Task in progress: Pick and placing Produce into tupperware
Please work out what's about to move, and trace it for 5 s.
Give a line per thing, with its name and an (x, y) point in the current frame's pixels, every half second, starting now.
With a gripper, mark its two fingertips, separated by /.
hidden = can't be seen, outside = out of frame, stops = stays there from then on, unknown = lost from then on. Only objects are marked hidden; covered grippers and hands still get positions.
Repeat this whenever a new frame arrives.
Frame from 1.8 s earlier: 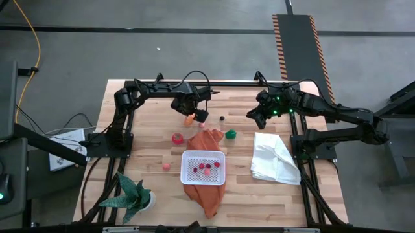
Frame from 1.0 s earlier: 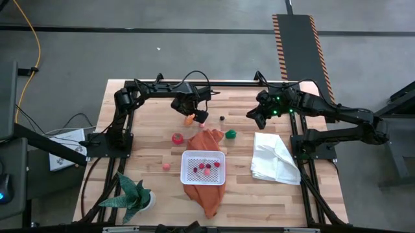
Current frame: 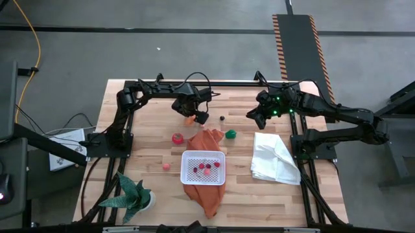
orange toy carrot: (191, 118) (191, 118) (191, 118) (191, 118) (191, 118) (191, 118) (191, 118) (191, 117) (192, 115) (195, 106) (198, 98)
robot's left gripper: (186, 116)/(195, 120) (188, 116)/(194, 120) (187, 116)/(195, 120) (187, 116)/(195, 120) (187, 116)/(195, 120) (187, 116)/(195, 120) (187, 116)/(195, 120) (186, 116)/(194, 120) (189, 112)/(196, 116) (193, 102)/(199, 107) (198, 96)/(204, 102)

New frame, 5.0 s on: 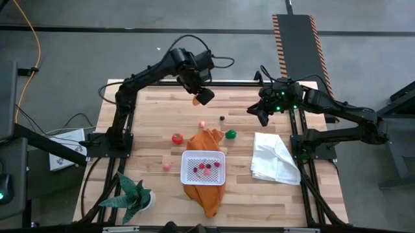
orange toy carrot: (198, 98) (199, 108) (197, 126) (195, 139) hidden hidden hidden hidden (198, 168) stops
robot's left gripper: (198, 96)/(204, 102) (199, 105)/(204, 111) (197, 124)/(198, 132) (195, 135)/(197, 145) (197, 148)/(200, 156) (198, 153)/(202, 161) (197, 160)/(200, 169) (198, 160)/(199, 169) (198, 163)/(198, 173) stops

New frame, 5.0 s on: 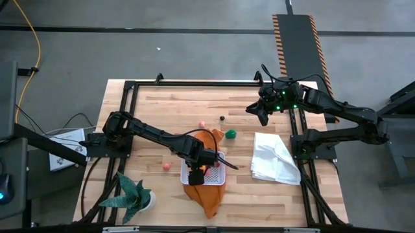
orange toy carrot: (198, 169) (197, 170) hidden hidden (195, 179) stops
pink berry: (207, 172) (207, 172) (212, 170) (215, 171) stops
robot's left gripper: (198, 164)/(198, 174) (198, 166)/(198, 175) (198, 164)/(199, 177) (197, 165)/(198, 175) (199, 160)/(199, 162) (188, 128)/(188, 129) (164, 99)/(164, 99) (145, 117)/(145, 117) (151, 130)/(151, 130) (140, 130)/(140, 130) (149, 130)/(149, 130)
robot's right gripper: (245, 111)/(246, 109) (245, 111)/(246, 109) (245, 111)/(246, 109) (245, 111)/(246, 109) (245, 111)/(246, 109) (245, 111)/(246, 109) (245, 111)/(246, 109) (245, 103)/(246, 102) (245, 102)/(246, 101) stops

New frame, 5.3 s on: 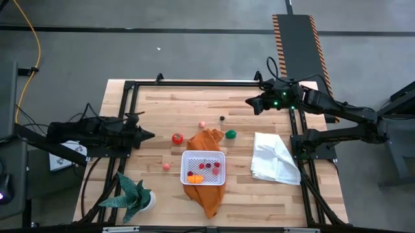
robot's left gripper: (155, 136)/(155, 136) (155, 143)/(155, 143) (157, 140)/(157, 140) (160, 137)/(160, 137) (161, 134)/(162, 138) (161, 132)/(162, 137) (163, 134)/(165, 140) (163, 135)/(164, 142) (166, 133)/(167, 142) (168, 133)/(171, 145) (170, 133)/(174, 145)

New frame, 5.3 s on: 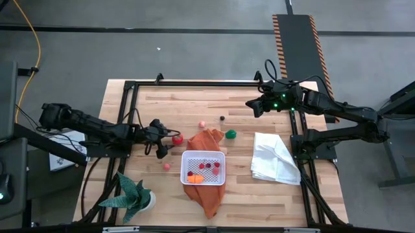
robot's left gripper: (171, 132)/(175, 146) (174, 132)/(178, 146) (175, 131)/(179, 145) (177, 132)/(181, 146) stops

